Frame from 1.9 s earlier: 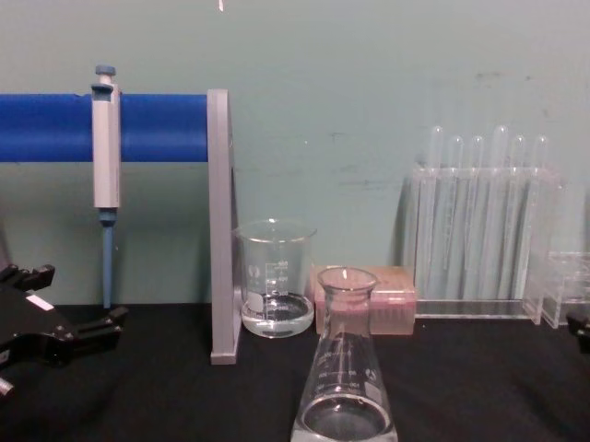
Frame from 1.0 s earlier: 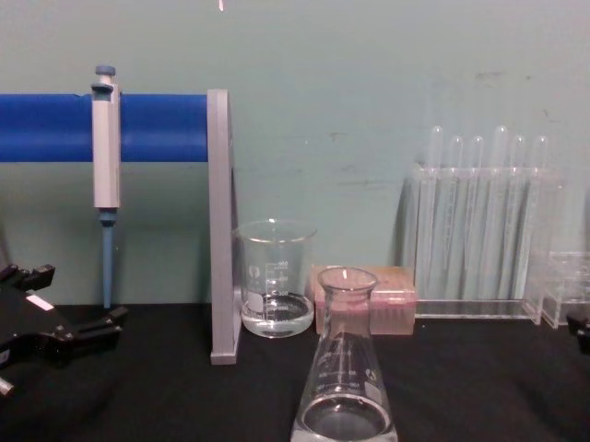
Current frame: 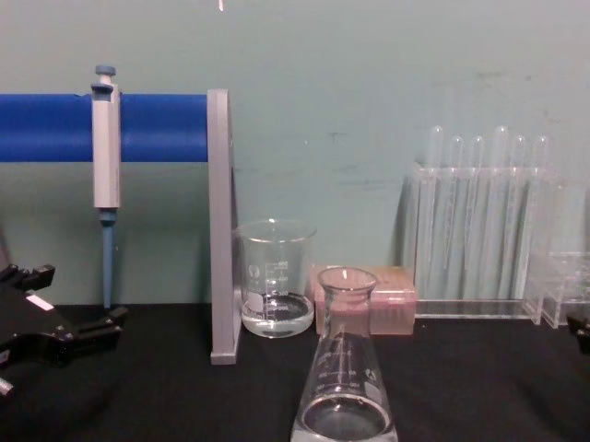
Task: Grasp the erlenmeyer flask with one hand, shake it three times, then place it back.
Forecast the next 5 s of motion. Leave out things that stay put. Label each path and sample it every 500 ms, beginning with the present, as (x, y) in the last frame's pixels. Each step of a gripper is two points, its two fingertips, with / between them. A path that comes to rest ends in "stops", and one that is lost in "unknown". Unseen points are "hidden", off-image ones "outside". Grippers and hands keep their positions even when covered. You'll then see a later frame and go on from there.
robot's right gripper: (575, 317)/outside (577, 323)/outside (559, 349)/outside (486, 361)/(537, 311) (435, 359)/(484, 309) (408, 355)/(454, 306) (380, 349)/(425, 302) (360, 345)/(406, 301) (340, 339)/(388, 297) (322, 328)/(371, 287) (317, 317)/(367, 278)

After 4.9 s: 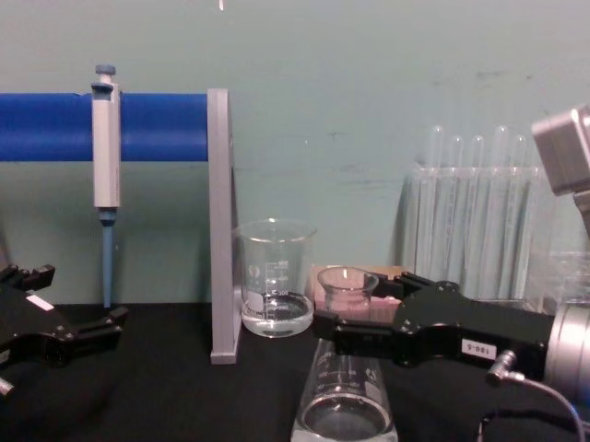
glass erlenmeyer flask: (345, 367) (345, 367) (345, 367) (345, 367) (345, 367) (345, 367) (348, 365) (373, 339) (403, 308) (446, 270) (456, 267)
robot's right gripper: (317, 318)/(367, 280) (314, 318)/(364, 280) (312, 322)/(362, 285) (313, 322)/(362, 285) (313, 322)/(362, 285) (321, 314)/(352, 291) (326, 311)/(348, 294) (333, 300)/(357, 284) (386, 234)/(413, 223) (439, 198)/(468, 189) (445, 195)/(475, 187)

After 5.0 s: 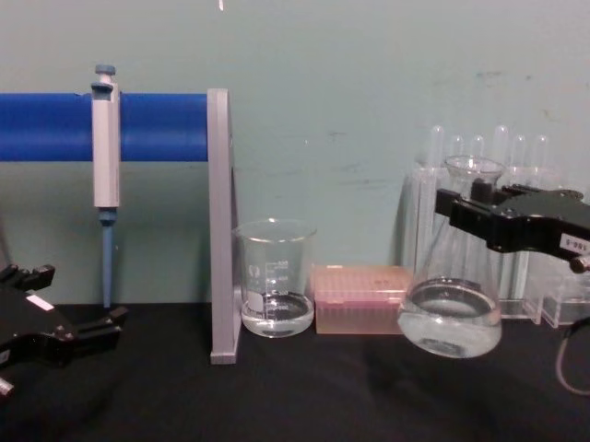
glass erlenmeyer flask: (456, 267) (404, 288) (356, 314) (357, 307) (422, 278) (512, 257) (546, 248) (490, 252) (416, 271) (379, 287) (419, 274)
robot's right gripper: (445, 195)/(475, 187) (397, 204)/(425, 193) (335, 231)/(361, 213) (330, 230)/(357, 211) (401, 202)/(430, 188) (518, 184)/(549, 176) (560, 181)/outside (491, 179)/(521, 170) (397, 197)/(424, 184) (356, 211)/(382, 195) (375, 198)/(403, 184)

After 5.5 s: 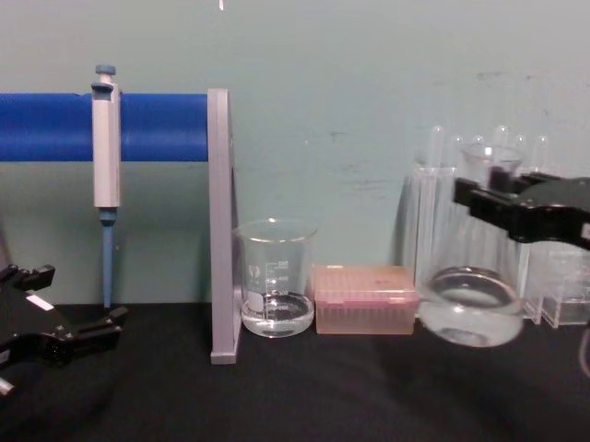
glass erlenmeyer flask: (477, 255) (531, 253) (506, 262) (434, 284) (408, 291) (407, 291) (407, 307) (405, 335) (398, 356) (391, 362) (388, 365)
robot's right gripper: (465, 185)/(495, 176) (531, 186)/(563, 178) (495, 189)/(525, 179) (418, 211)/(446, 198) (391, 215)/(419, 201) (390, 215)/(417, 201) (389, 228)/(415, 214) (383, 269)/(409, 252) (372, 291)/(397, 273) (363, 300)/(388, 282) (360, 308)/(384, 290)

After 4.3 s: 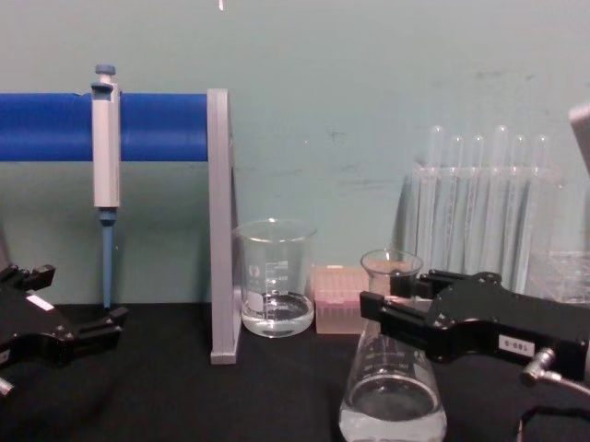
robot's right gripper: (367, 296)/(392, 278) (361, 305)/(385, 287) (360, 311)/(384, 293) (361, 313)/(385, 295) (361, 313)/(385, 295) (361, 314)/(385, 296) (351, 323)/(394, 291) (347, 327)/(400, 287) (348, 326)/(401, 286) (363, 326)/(414, 284) (418, 326)/(468, 285)

